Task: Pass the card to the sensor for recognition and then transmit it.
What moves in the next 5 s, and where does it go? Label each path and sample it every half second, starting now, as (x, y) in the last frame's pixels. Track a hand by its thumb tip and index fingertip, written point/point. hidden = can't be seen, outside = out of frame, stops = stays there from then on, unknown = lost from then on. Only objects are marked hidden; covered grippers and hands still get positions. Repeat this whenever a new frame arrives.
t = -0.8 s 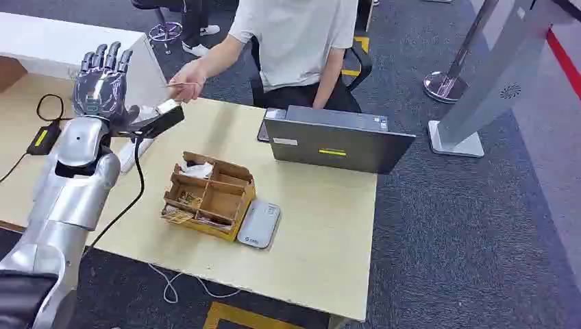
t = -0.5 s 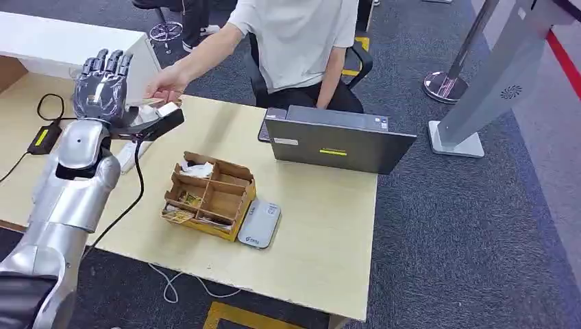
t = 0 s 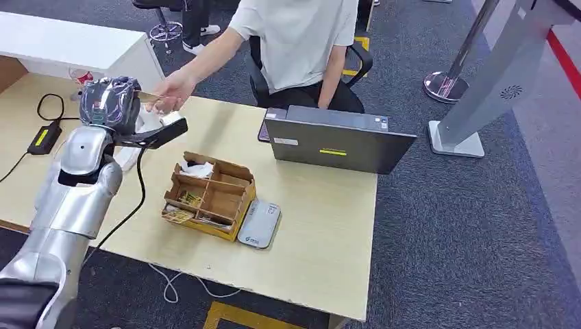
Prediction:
small printed card: (145, 96) (216, 122) (239, 169) (257, 209) (248, 201) (200, 136) (173, 92) (220, 124) stops
left robot hand: (139, 101)/(135, 85) (211, 128)/(216, 115) (236, 174)/(242, 159) (257, 212)/(263, 197) (246, 205)/(252, 189) (198, 140)/(198, 114) (168, 99)/(163, 60) (196, 162)/(198, 104) (194, 235)/(206, 184) (190, 232)/(198, 184) (194, 230)/(202, 181)
human hand on the right: (153, 95)/(148, 106) (253, 112)/(259, 117) (257, 112)/(261, 119) (261, 112)/(263, 120) (252, 109)/(253, 117) (203, 93)/(204, 101) (175, 87)/(174, 95) (229, 114)/(223, 119) (263, 103)/(267, 113) stops

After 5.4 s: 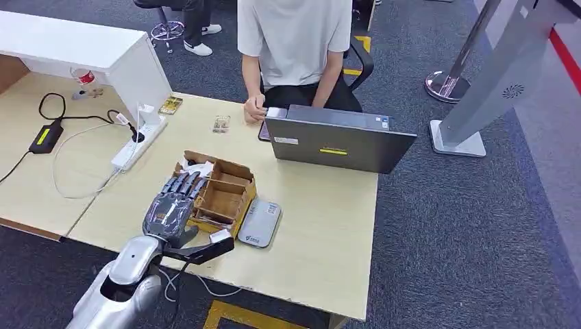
gold printed card: (209, 221) (209, 221) (209, 221) (209, 221) (208, 220) (208, 220) (207, 213) (202, 179) (157, 73) (189, 111) (214, 142)
left robot hand: (197, 228)/(205, 179) (202, 230)/(210, 181) (204, 233)/(212, 184) (206, 235)/(214, 189) (204, 231)/(211, 196) (203, 227)/(207, 203) (201, 217)/(204, 200) (197, 180)/(202, 158) (147, 73)/(148, 43) (154, 85)/(151, 37) (159, 95)/(153, 33)
human hand on the right: (261, 106)/(266, 115) (261, 106)/(266, 114) (261, 106)/(265, 114) (260, 106)/(265, 115) (260, 106)/(265, 115) (260, 106)/(265, 115) (259, 106)/(265, 115) (257, 106)/(263, 115) (175, 69)/(170, 95) (195, 105)/(186, 128) (211, 134)/(199, 154)

